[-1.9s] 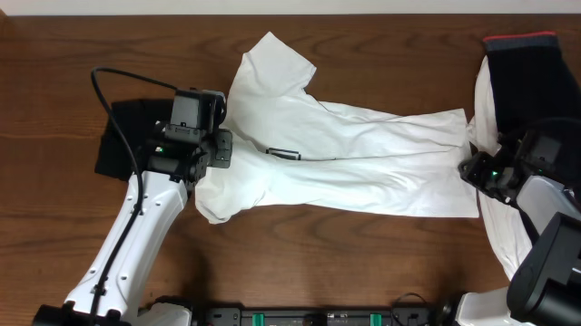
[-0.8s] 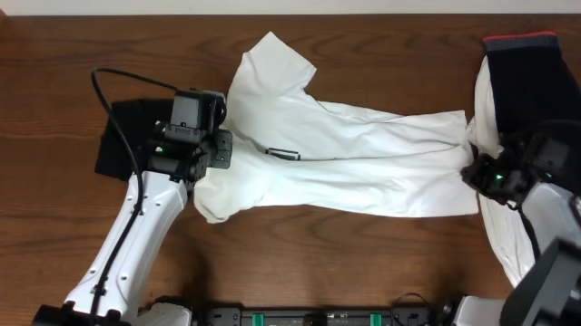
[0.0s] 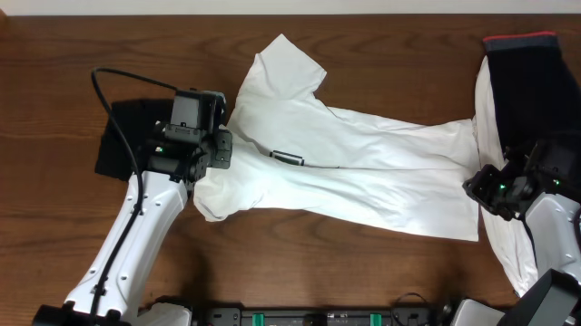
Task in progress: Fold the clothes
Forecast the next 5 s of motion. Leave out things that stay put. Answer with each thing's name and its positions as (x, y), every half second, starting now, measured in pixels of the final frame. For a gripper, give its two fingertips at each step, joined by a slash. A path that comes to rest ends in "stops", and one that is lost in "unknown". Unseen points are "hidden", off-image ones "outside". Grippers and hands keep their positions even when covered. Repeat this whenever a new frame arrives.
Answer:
robot's left gripper: (211, 140)/(212, 140) (211, 140)/(212, 140) (211, 140)/(212, 140) (211, 140)/(212, 140) (211, 141)/(212, 141) (211, 141)/(212, 141) (210, 142)/(211, 142) (191, 144)/(192, 144) (172, 153)/(173, 153) (164, 153)/(165, 153) (164, 156)/(165, 156)
robot's right gripper: (466, 184)/(473, 190) (472, 180)/(485, 191) (460, 188)/(467, 195) (463, 188)/(468, 192) (465, 188)/(476, 196) (465, 195)/(466, 196) (467, 190)/(467, 190) (481, 206)/(481, 206) (469, 184)/(469, 184) (464, 176)/(464, 176) (475, 216)/(475, 216)

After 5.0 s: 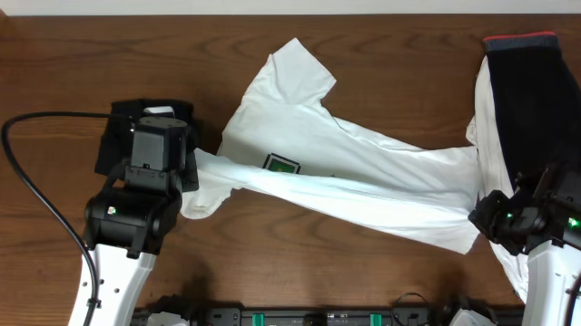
white T-shirt with robot print: (335, 163) (331, 160) (297, 145) (313, 157) (395, 184) (440, 193) (440, 194) (441, 194) (432, 184) (409, 159) (404, 154)
robot's left gripper: (164, 156)/(165, 156) (159, 153)/(160, 153) (108, 96)/(109, 96) (56, 97)/(59, 97) (115, 100)/(124, 101) (282, 150)/(296, 155) (333, 189)/(342, 194) (353, 208)/(354, 209) (354, 171)/(354, 171) (276, 99)/(285, 100) (304, 157)/(316, 158)
robot's right gripper: (475, 216)/(475, 216) (457, 200)/(457, 200) (506, 112)/(506, 112) (550, 93)/(550, 93) (562, 67)/(562, 67) (556, 73)/(556, 73) (556, 80)/(556, 80) (556, 80)/(556, 80) (554, 83)/(554, 83) (545, 96)/(545, 96) (547, 100)/(547, 100)

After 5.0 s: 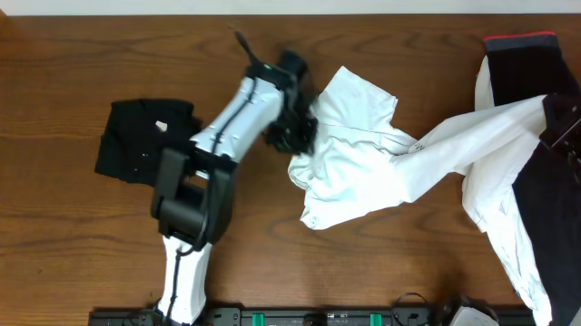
white T-shirt with robot print: (404, 154) (404, 154) (407, 145) (370, 141) (295, 146) (284, 153) (272, 161) (281, 159) (298, 158) stops
robot's left gripper: (304, 157)/(316, 158) (324, 186)/(325, 186) (284, 128)/(286, 129) (143, 86)/(144, 86) (97, 83)/(99, 83) (73, 83)/(75, 83) (24, 116)/(26, 116) (101, 40)/(103, 39) (178, 9)/(207, 10) (124, 28)/(176, 29) (96, 88)/(157, 86)
robot's right gripper: (547, 100)/(547, 100) (549, 100)/(549, 100) (554, 111)/(554, 111) (555, 113)/(555, 113) (552, 97)/(552, 97) (561, 84)/(561, 84) (578, 92)/(578, 92) (572, 82)/(572, 82) (502, 41)/(518, 49) (479, 93)/(497, 103) (460, 111)/(466, 113)

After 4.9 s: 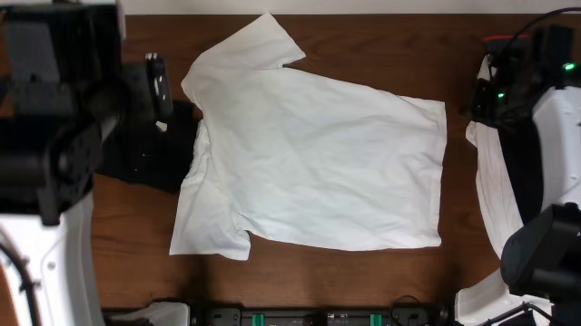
robot's left gripper: (96, 77)/(158, 75) (101, 91)/(159, 89) (102, 87)/(161, 84) (102, 87)/(161, 84) (102, 88)/(161, 85) (155, 107)/(206, 112) (188, 106)/(236, 117) (189, 100)/(237, 111) (185, 103)/(233, 114) (167, 117)/(209, 121) (197, 199)/(235, 194)
robot's right gripper: (460, 112)/(468, 114) (458, 114)/(458, 114) (431, 135)/(431, 135) (469, 125)/(469, 125) (457, 102)/(464, 106) (455, 140)/(473, 153) (449, 168)/(464, 179) (418, 150)/(418, 150) (388, 145)/(398, 149) (447, 142)/(461, 152) (457, 169)/(483, 184)

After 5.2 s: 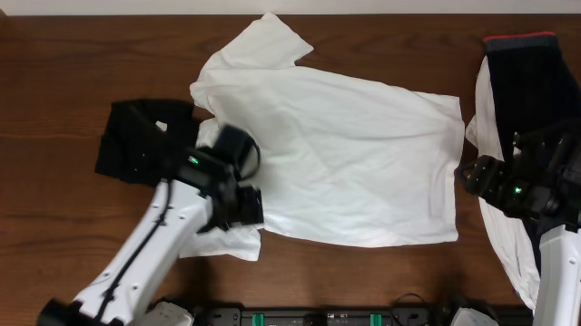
white T-shirt with robot print: (309, 151) (309, 151) (312, 150) (323, 136) (318, 137) (315, 138) (315, 139) (313, 138) (307, 133) (305, 128) (304, 125)
robot's left gripper: (220, 226)/(257, 222) (233, 247)/(265, 243) (247, 244)/(248, 244) (238, 172)/(239, 172) (219, 157)/(220, 157) (211, 155)/(212, 155) stops
robot's right gripper: (459, 170)/(484, 185) (460, 169)/(485, 184) (461, 170)/(484, 184) (440, 195)/(465, 207) (397, 224)/(423, 230) (389, 230)/(410, 237) (393, 238)/(393, 239) (387, 223)/(387, 223) (399, 173)/(399, 173) (413, 143)/(413, 143) (401, 175)/(415, 182)

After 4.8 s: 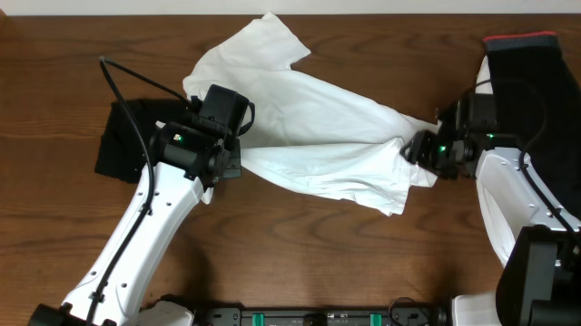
white T-shirt with robot print: (304, 125) (304, 125) (305, 126) (305, 125) (310, 116) (325, 120) (336, 148) (330, 163) (322, 158) (310, 193) (346, 169)
robot's left gripper: (209, 159)/(211, 159) (209, 158)/(211, 158) (210, 157)/(211, 157) (209, 159)/(211, 159) (205, 155)/(206, 155) (175, 111)/(176, 111) (128, 135)/(130, 136) (138, 126)/(140, 126) (142, 131)/(144, 131) (106, 179)/(108, 179) (212, 59)/(214, 59)
robot's right gripper: (402, 153)/(418, 162) (400, 192)/(414, 199) (393, 199)/(401, 204) (399, 194)/(399, 194) (446, 154)/(446, 154) (478, 103)/(478, 103) (541, 69)/(541, 69) (551, 66)/(551, 66) (539, 93)/(539, 93) (548, 136)/(548, 136) (532, 72)/(532, 72)

